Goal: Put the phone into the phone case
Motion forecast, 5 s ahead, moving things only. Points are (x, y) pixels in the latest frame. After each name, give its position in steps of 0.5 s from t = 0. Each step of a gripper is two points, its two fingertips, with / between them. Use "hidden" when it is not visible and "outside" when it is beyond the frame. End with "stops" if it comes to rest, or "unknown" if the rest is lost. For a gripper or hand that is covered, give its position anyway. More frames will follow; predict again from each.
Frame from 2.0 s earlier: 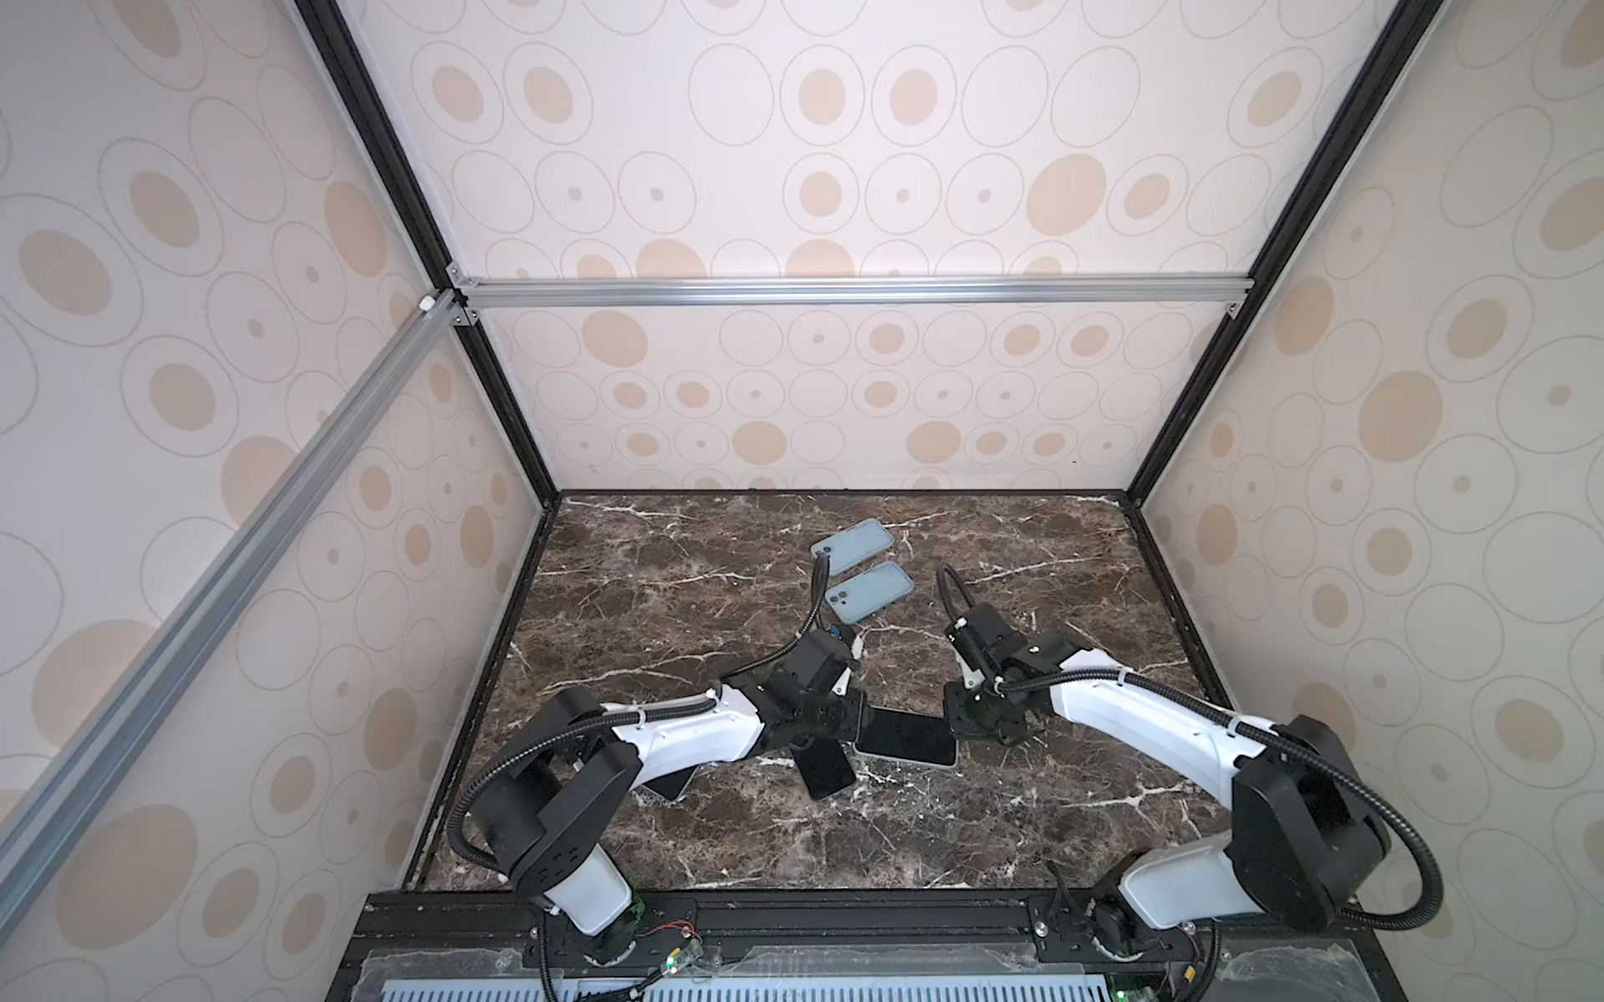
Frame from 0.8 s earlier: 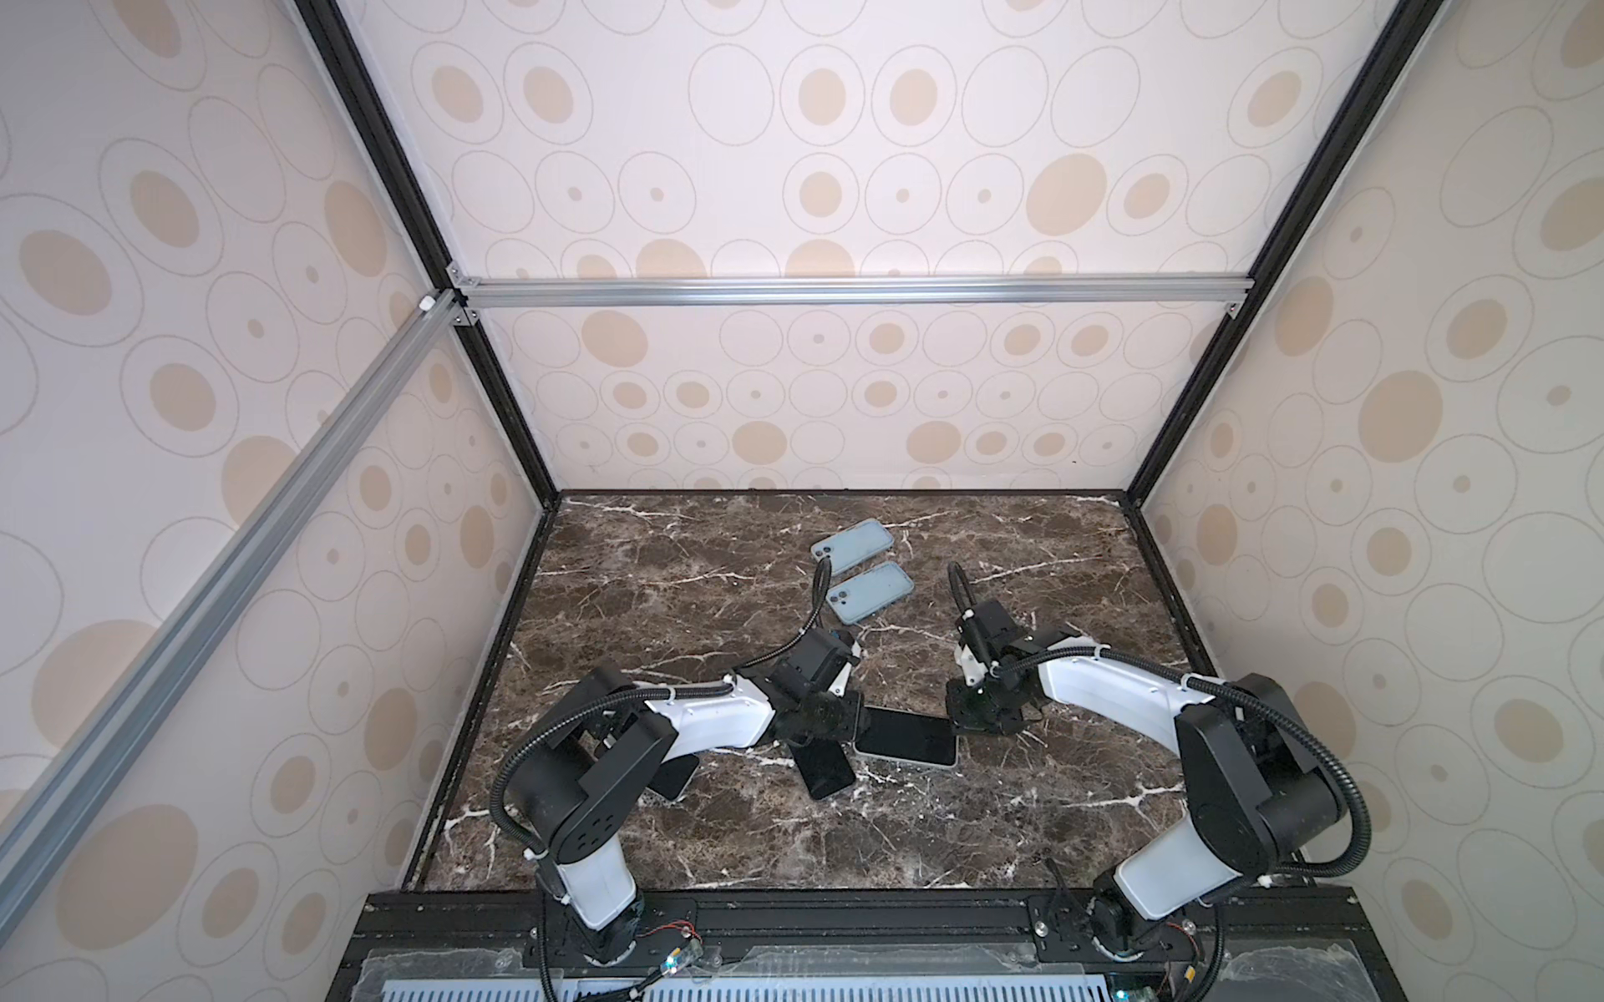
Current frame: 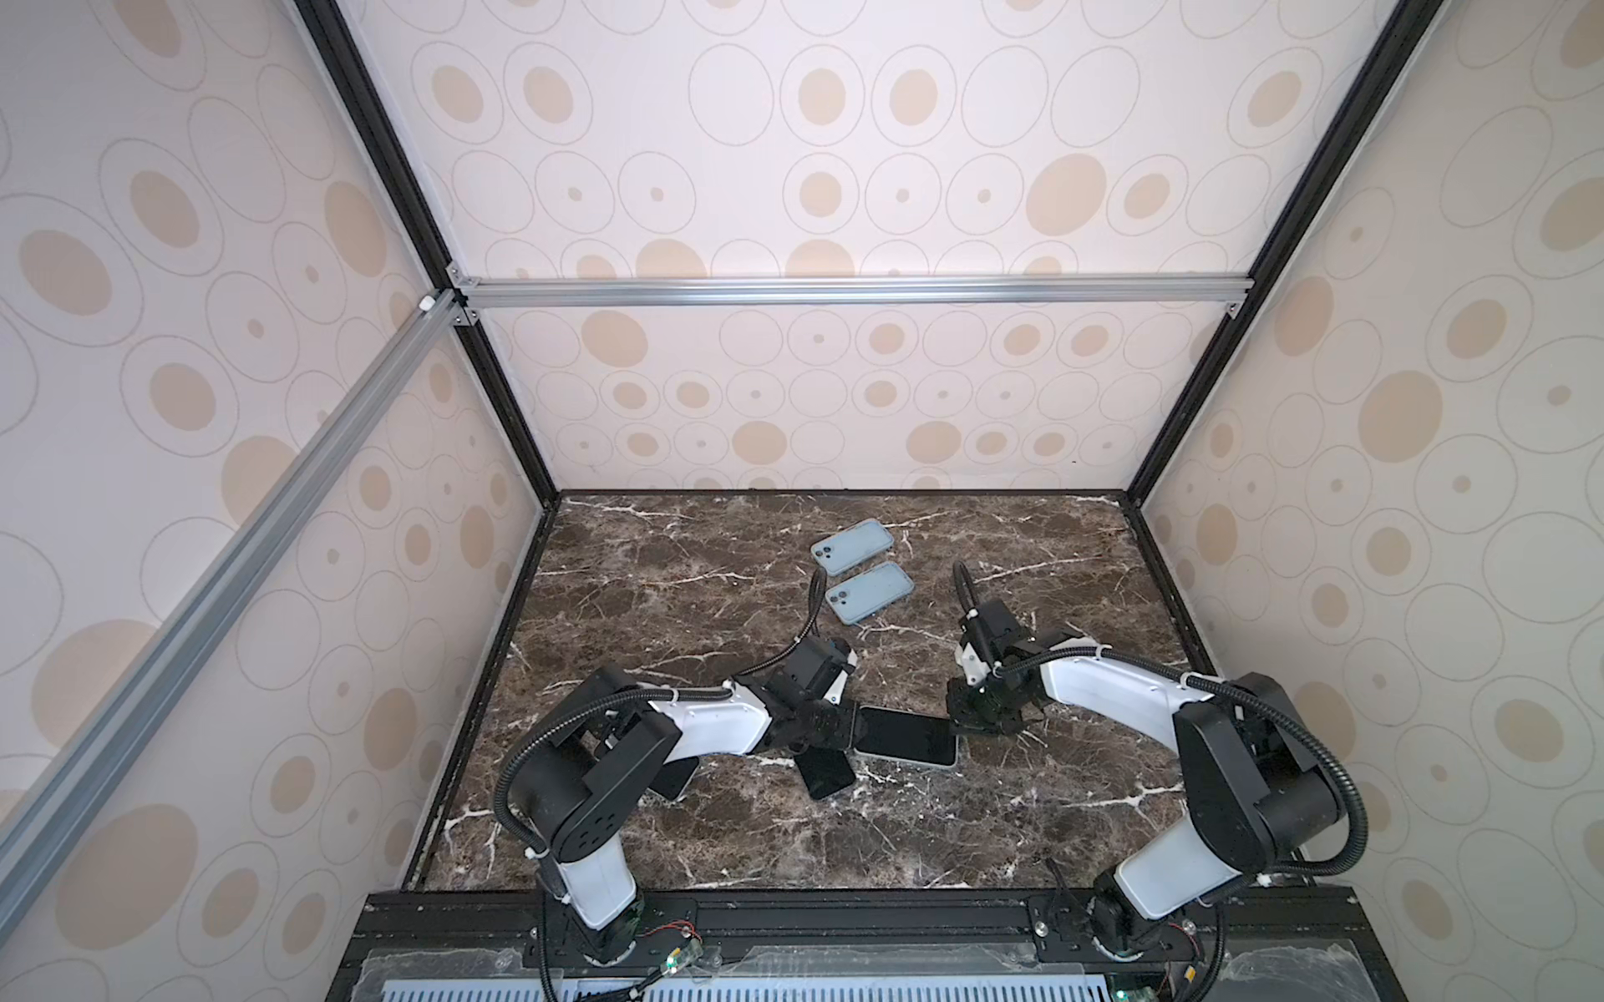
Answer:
robot's left gripper: (854, 728)/(865, 729) (853, 729)/(865, 730) (853, 728)/(865, 730) (860, 657)/(872, 659) (792, 596)/(822, 617) (812, 617)/(837, 634) (841, 672)/(862, 683) (853, 691)/(870, 700) (851, 694)/(869, 704) (848, 638)/(870, 659) (846, 642)/(867, 681)
robot's right gripper: (948, 733)/(954, 733) (946, 735)/(952, 735) (946, 734)/(952, 734) (946, 705)/(958, 705) (926, 658)/(949, 643) (944, 715)/(961, 711) (947, 733)/(960, 733) (950, 728)/(960, 728) (946, 724)/(959, 724) (916, 684)/(941, 660) (918, 730)/(934, 681)

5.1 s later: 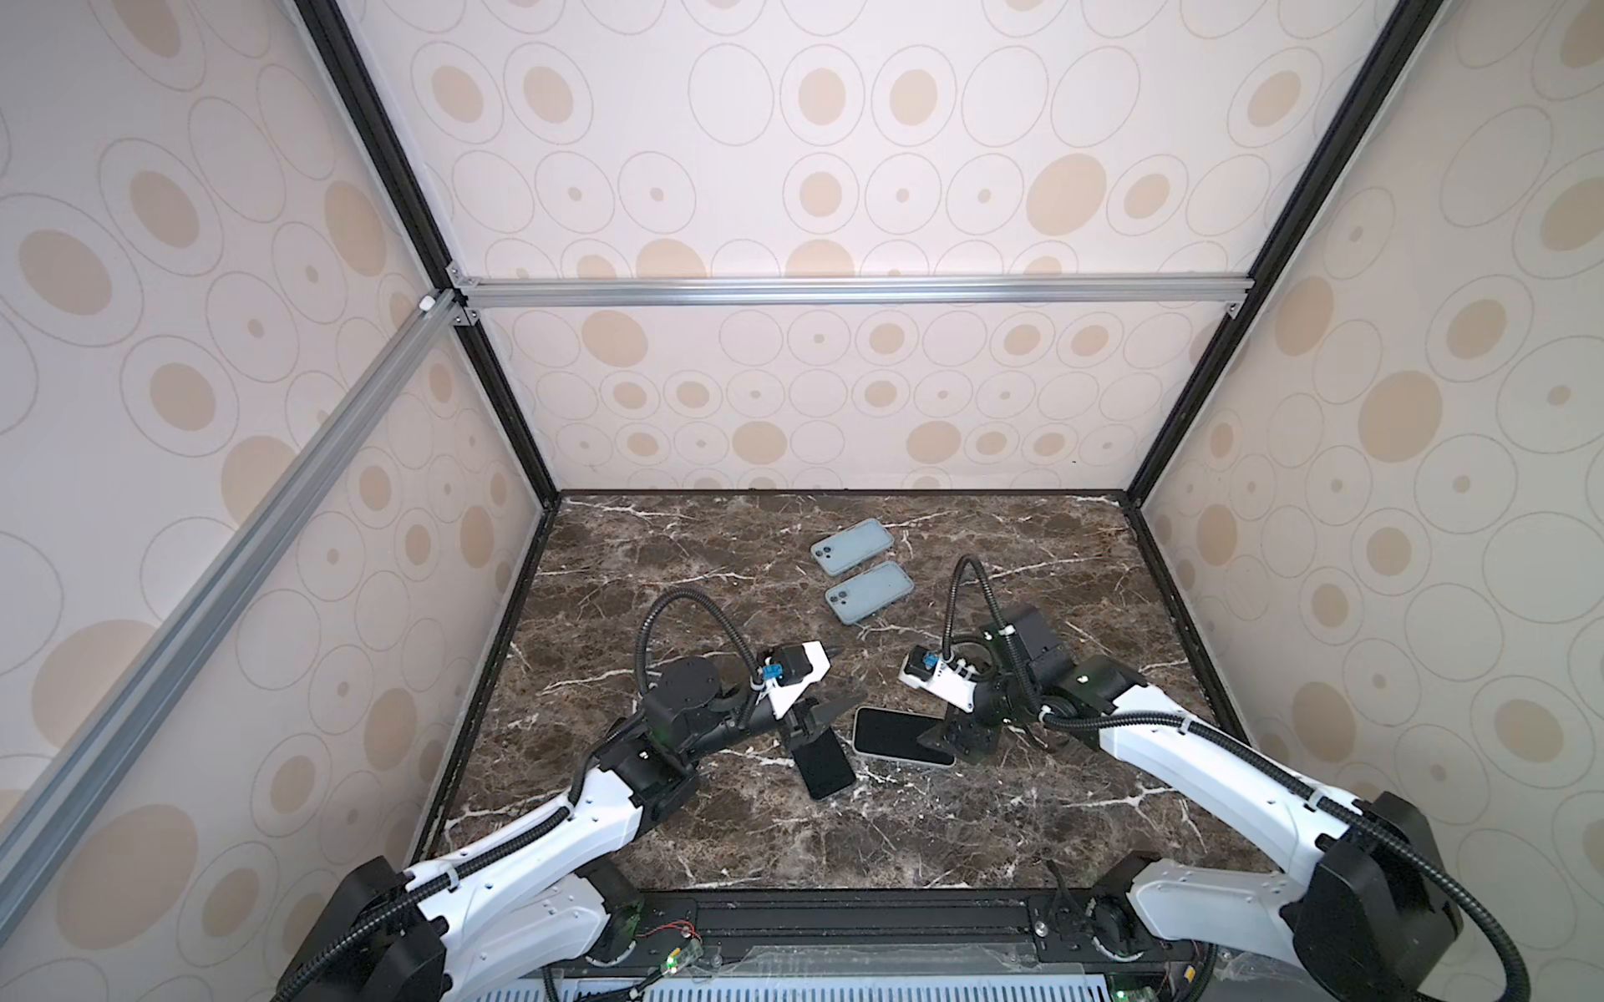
black phone in light case: (905, 736) (905, 736) (905, 736) (905, 736) (907, 731) (907, 726) (942, 696) (1007, 675) (1061, 662) (1080, 658) (1080, 656)
robot's left gripper: (847, 653)/(865, 695) (835, 645)/(860, 697) (831, 640)/(857, 692) (829, 638)/(856, 690) (829, 637)/(856, 690) (827, 635)/(855, 687) (826, 634)/(854, 685) (823, 631)/(852, 681) (820, 629)/(850, 678) (808, 621)/(842, 669) (776, 601)/(819, 641)
robot's right gripper: (919, 739)/(932, 688) (909, 770)/(917, 707) (902, 768)/(912, 707) (898, 762)/(906, 712) (900, 751)/(911, 705) (901, 746)/(913, 705) (927, 712)/(951, 679) (977, 676)/(1014, 659) (1039, 661)/(1081, 656) (1051, 647)/(1103, 644) (975, 627)/(1028, 608)

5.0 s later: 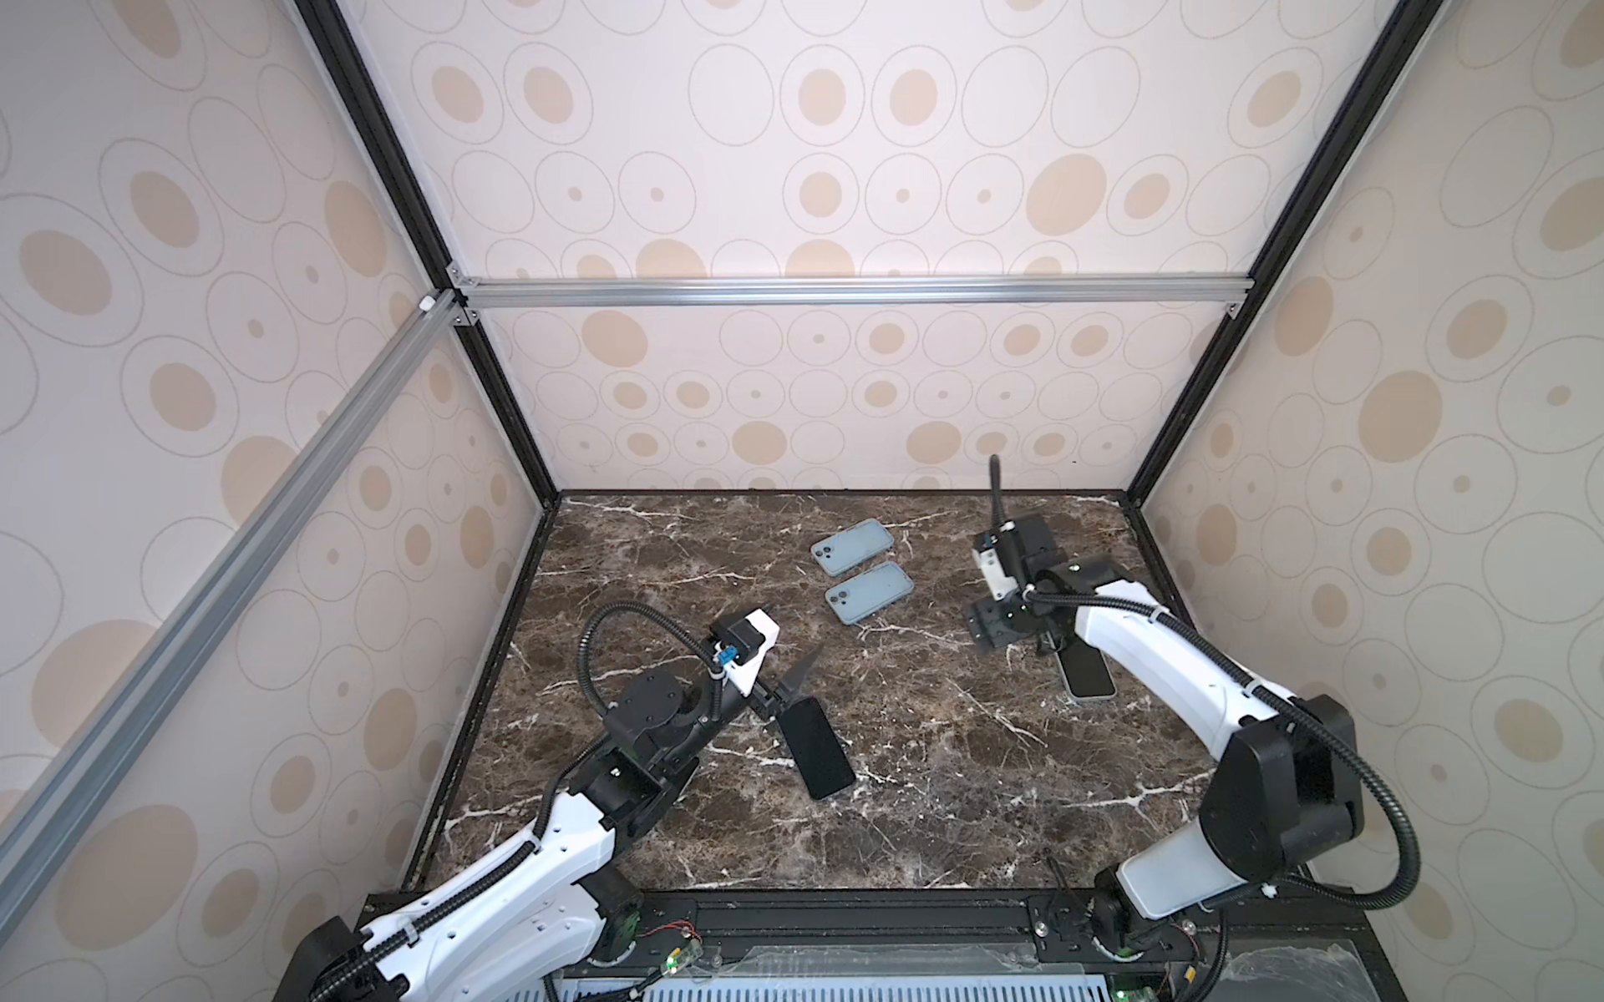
black phone: (815, 746) (815, 746) (815, 746) (815, 746) (815, 746) (815, 746) (807, 749) (817, 754) (845, 757) (845, 734) (834, 716)
robot's left gripper: (776, 601)/(819, 641) (692, 575)/(749, 589) (656, 612)/(712, 616) (644, 611)/(697, 609) (641, 607)/(694, 605) (640, 606)/(693, 603) (639, 606)/(692, 603) (650, 605)/(701, 604) (719, 632)/(758, 636) (756, 647)/(789, 649) (781, 656)/(806, 656)
robot's right gripper: (974, 627)/(1027, 608) (860, 712)/(911, 684) (793, 762)/(848, 736) (782, 764)/(838, 743) (777, 771)/(833, 747) (785, 768)/(839, 750) (782, 768)/(824, 752) (795, 773)/(837, 757) (830, 771)/(872, 758) (825, 748)/(866, 733) (813, 728)/(853, 709)

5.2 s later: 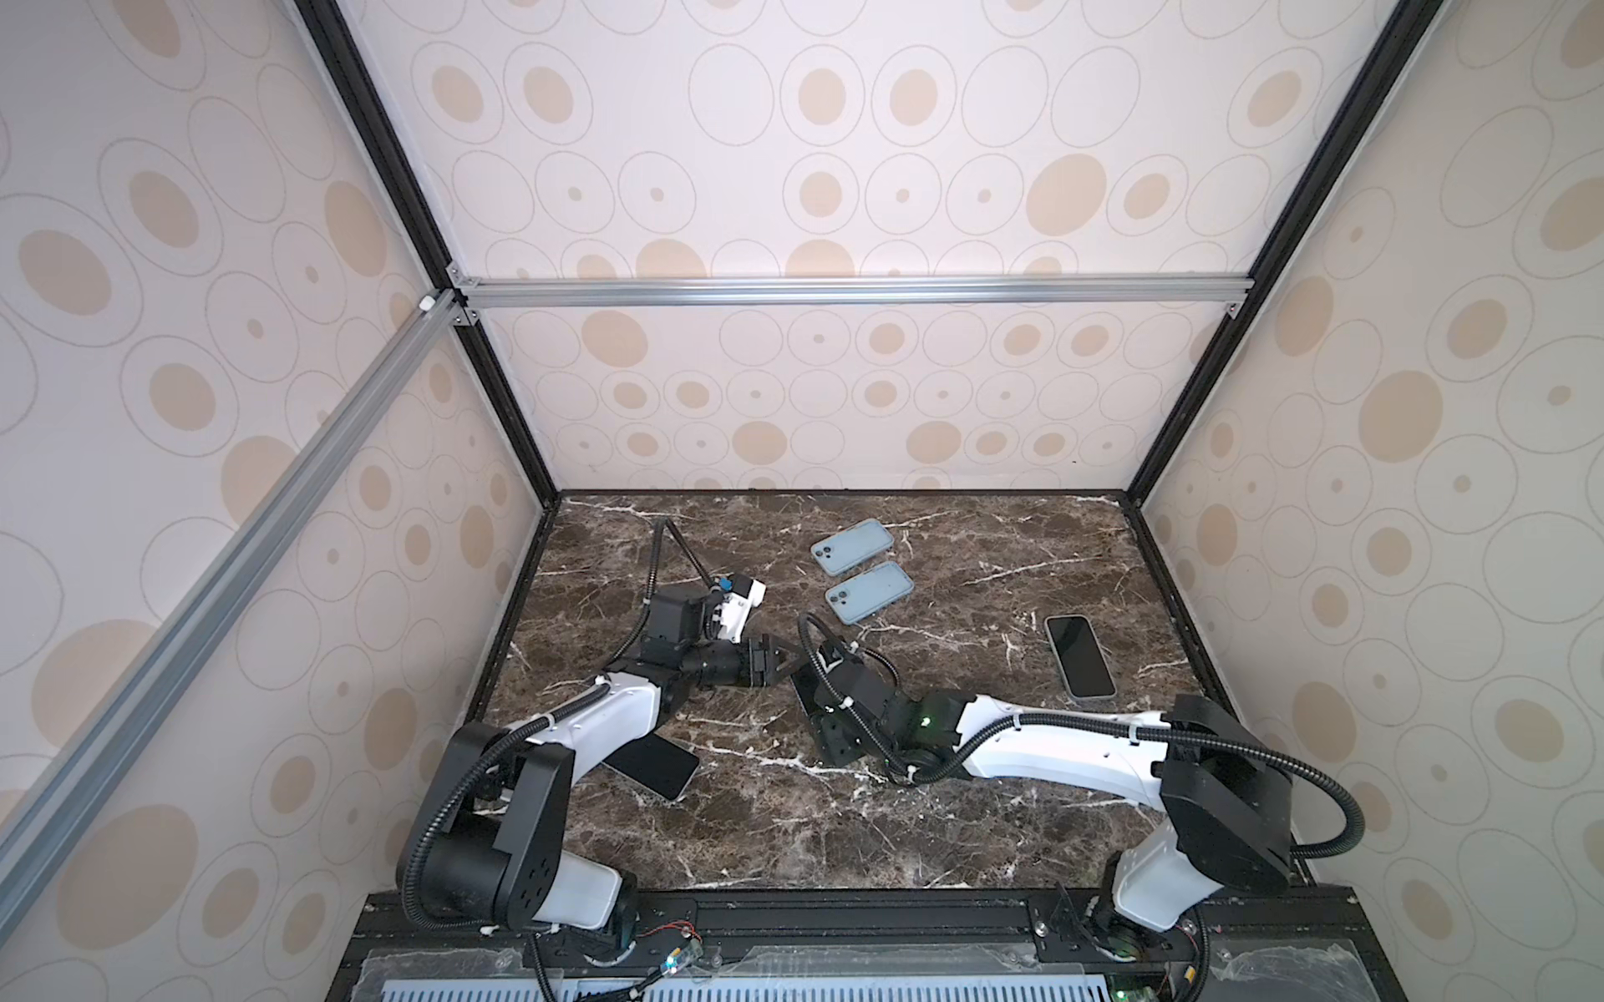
black phone: (830, 709) (827, 706) (825, 701) (812, 605) (805, 527) (810, 498) (816, 508) (813, 513) (836, 506) (932, 491) (981, 505)
robot's left gripper: (787, 657)/(808, 657) (798, 662)/(809, 662) (810, 659)/(811, 659) (793, 588)/(795, 588) (745, 499)/(746, 499) (751, 488)/(750, 491) (752, 498)/(751, 501) (749, 501)/(748, 505) (738, 482)/(737, 507) (759, 459)/(788, 457) (870, 525)/(897, 526)
robot's right gripper: (810, 724)/(850, 706) (802, 717)/(843, 699) (801, 715)/(844, 696) (824, 646)/(880, 611) (886, 579)/(918, 544) (856, 562)/(870, 529) (867, 560)/(869, 534) (866, 548)/(866, 544) (871, 539)/(872, 535) (969, 510)/(973, 509) (1009, 524)/(1013, 522)

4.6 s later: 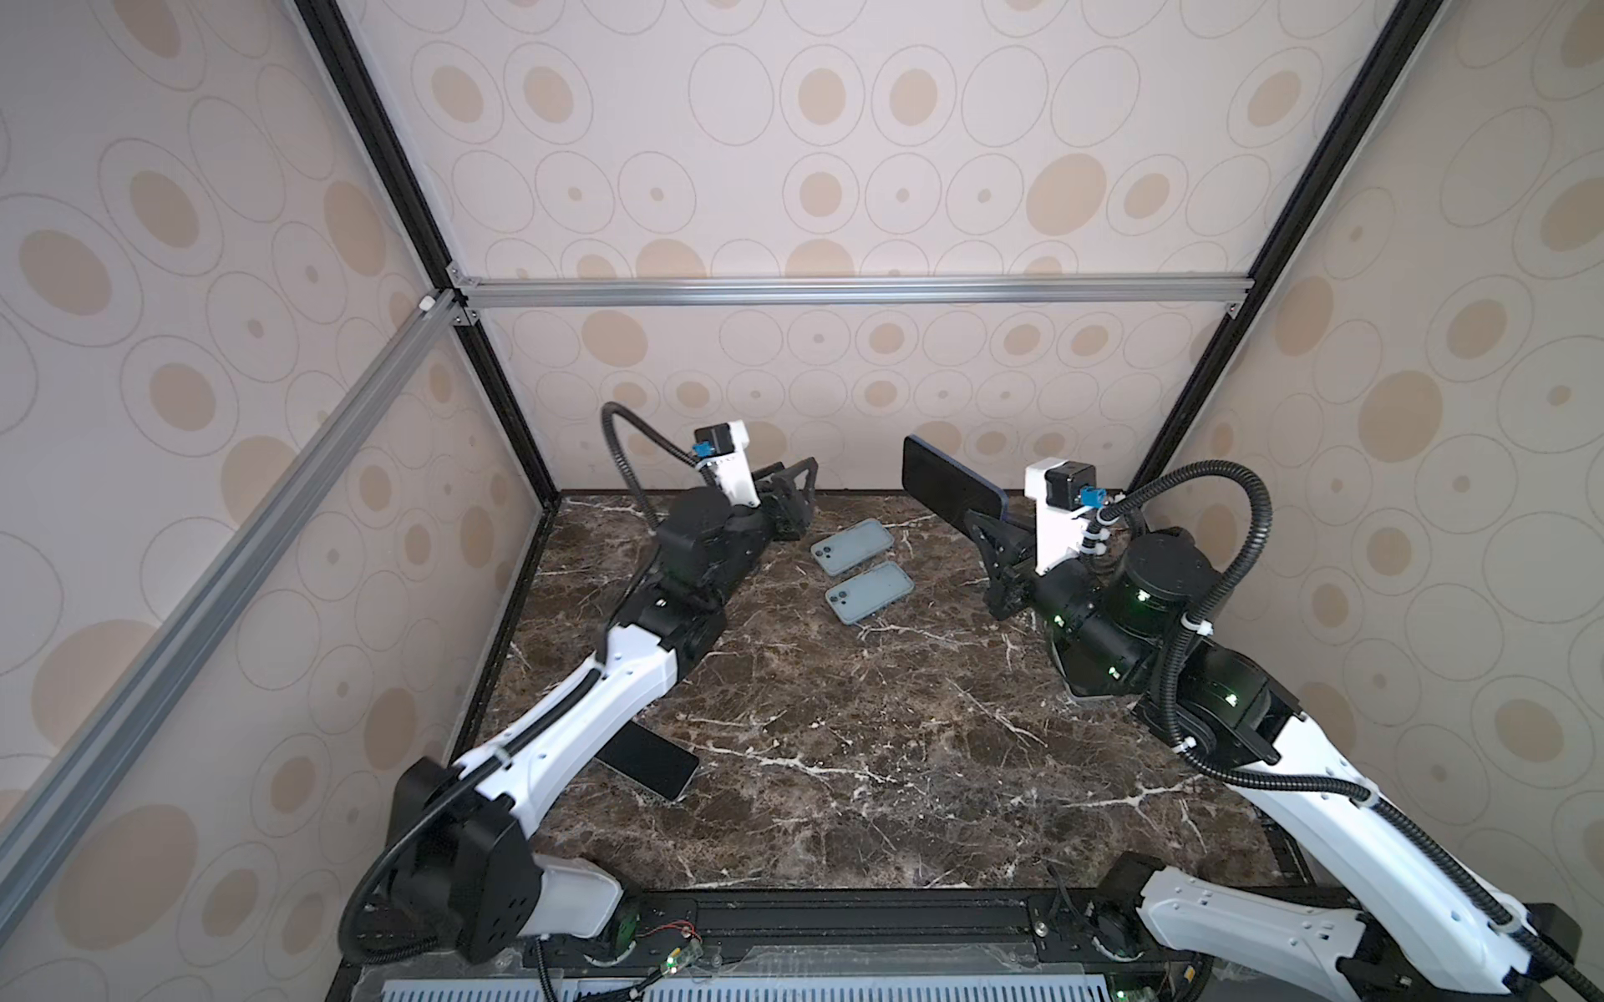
black phone: (955, 488) (987, 509) (987, 512) (987, 515) (987, 519) (978, 522) (963, 530) (931, 561) (917, 582) stops
light blue phone case: (867, 591) (867, 591) (874, 612) (880, 633) (887, 654) (871, 691) (862, 705) (860, 704) (860, 704) (860, 706) (860, 720)
robot's left gripper: (787, 467)/(815, 464) (878, 537)/(904, 539) (882, 578)/(907, 581) (896, 599)/(916, 605) (910, 660)/(926, 670) (877, 718)/(892, 732) (843, 691)/(867, 703) (780, 731)/(808, 731) (798, 732)/(821, 731) (810, 719)/(827, 719) (809, 718)/(816, 718)
robot's right gripper: (978, 513)/(982, 511) (1009, 530)/(1014, 528) (1020, 539)/(1024, 537) (1014, 544)/(1018, 541) (1013, 546)/(1017, 543) (1004, 545)/(1008, 543) (991, 543)/(995, 541) (943, 574)/(946, 573) (934, 589)/(937, 587) (943, 595)/(947, 593) (948, 593)/(952, 592)

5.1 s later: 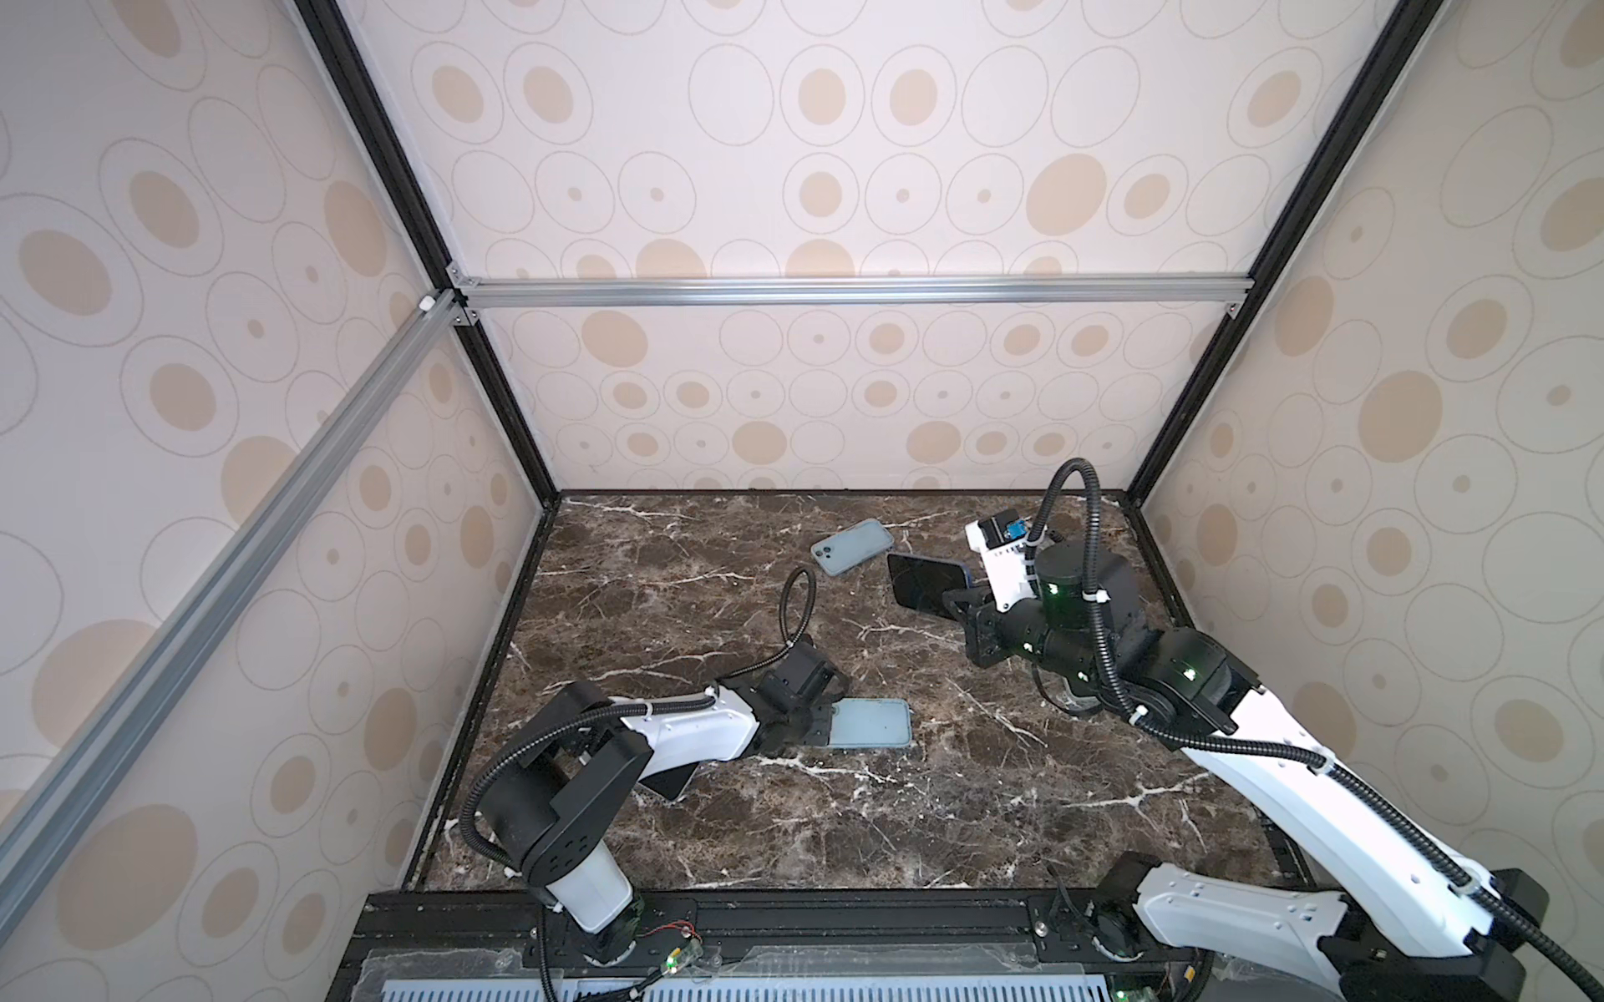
black phone: (930, 586) (932, 594) (922, 644) (895, 674) (879, 679) (871, 686) (868, 694) (865, 702) (865, 709) stops
robot's left gripper: (809, 717)/(815, 718) (803, 707)/(824, 708) (791, 667)/(813, 667) (776, 682)/(797, 682) (774, 691)/(794, 691) (787, 694)/(806, 692) (796, 705)/(814, 704) (794, 713)/(812, 709) (802, 724)/(818, 720) stops
robot's right gripper: (949, 594)/(952, 593) (951, 602)/(955, 601) (939, 647)/(942, 646) (906, 677)/(909, 677) (885, 678)/(887, 679) (880, 683)/(883, 684) (876, 695)/(879, 696) (868, 701)/(871, 702) (870, 711)/(873, 712) stops

